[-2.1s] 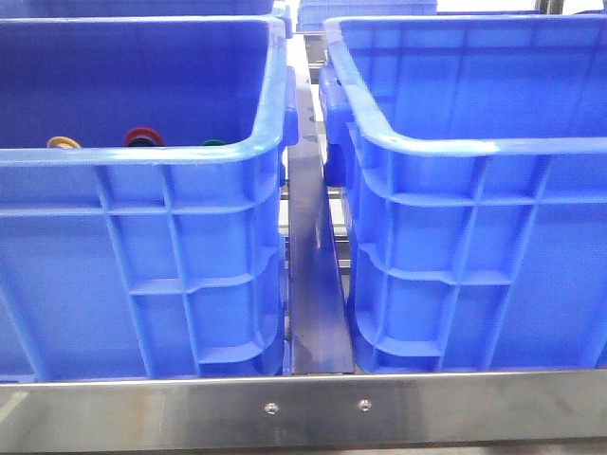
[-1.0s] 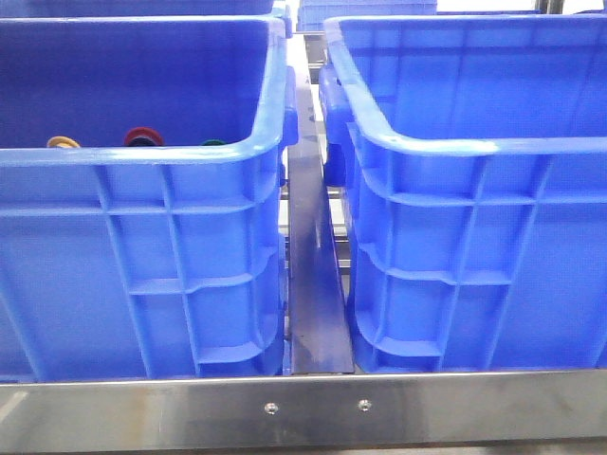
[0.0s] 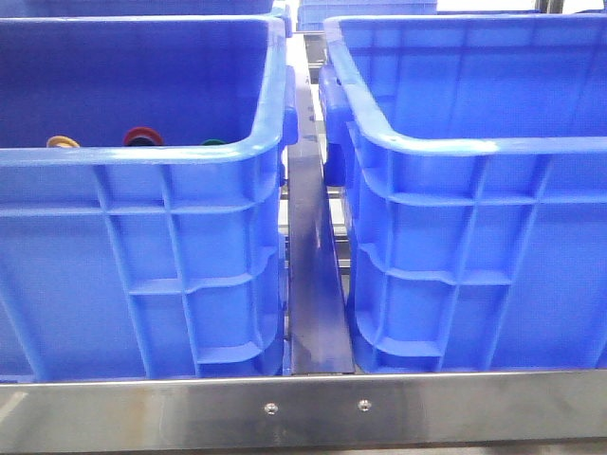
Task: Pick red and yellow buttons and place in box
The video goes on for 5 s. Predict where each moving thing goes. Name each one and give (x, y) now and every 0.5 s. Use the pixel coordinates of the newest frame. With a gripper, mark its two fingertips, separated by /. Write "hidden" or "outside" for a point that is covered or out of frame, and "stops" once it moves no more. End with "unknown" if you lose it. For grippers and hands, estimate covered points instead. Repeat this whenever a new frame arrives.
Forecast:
red push button: (141, 147) (141, 147) (141, 147) (141, 147) (139, 147) (132, 149) (138, 59) hidden hidden hidden hidden
left gripper: outside (0, 81)/(36, 67) (80, 115)/(166, 109) (91, 136)/(176, 134) (96, 159)/(170, 156) (105, 172)/(155, 170) (127, 90)/(166, 89) outside outside outside outside

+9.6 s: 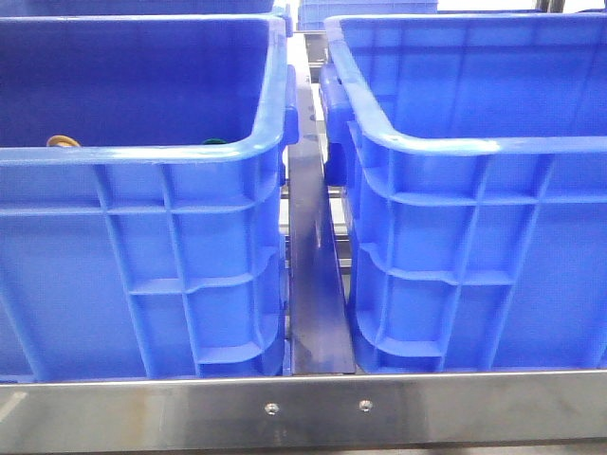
red push button: hidden hidden (497, 121) (499, 127) (502, 137) (504, 143) stops

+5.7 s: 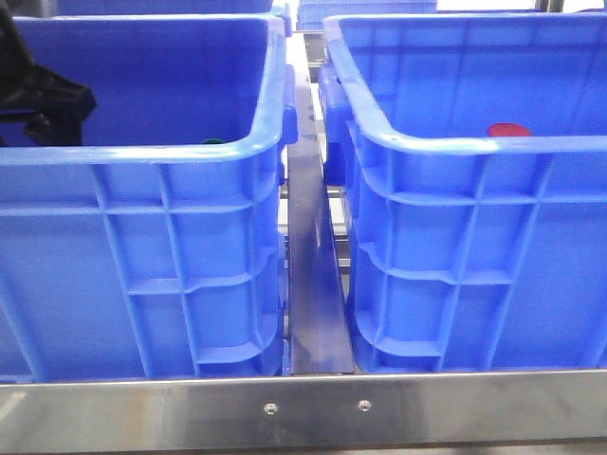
left gripper: (6, 171)/(72, 164) (21, 191)/(59, 182) (4, 141)/(35, 126) outside outside outside outside outside outside outside outside

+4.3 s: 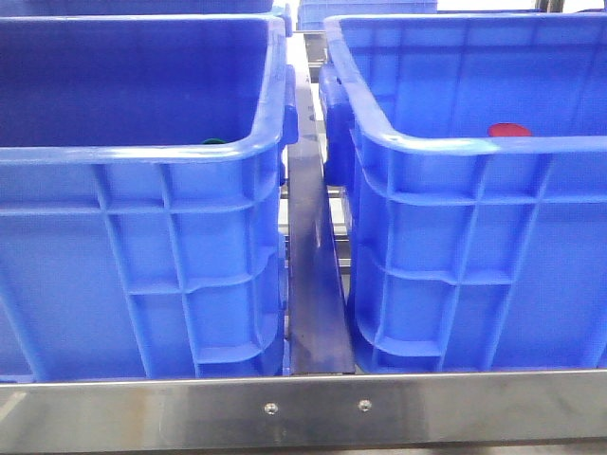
right gripper: outside outside outside outside outside (569, 121)/(577, 109) (563, 130)/(570, 118) (560, 138)/(566, 125) outside outside outside

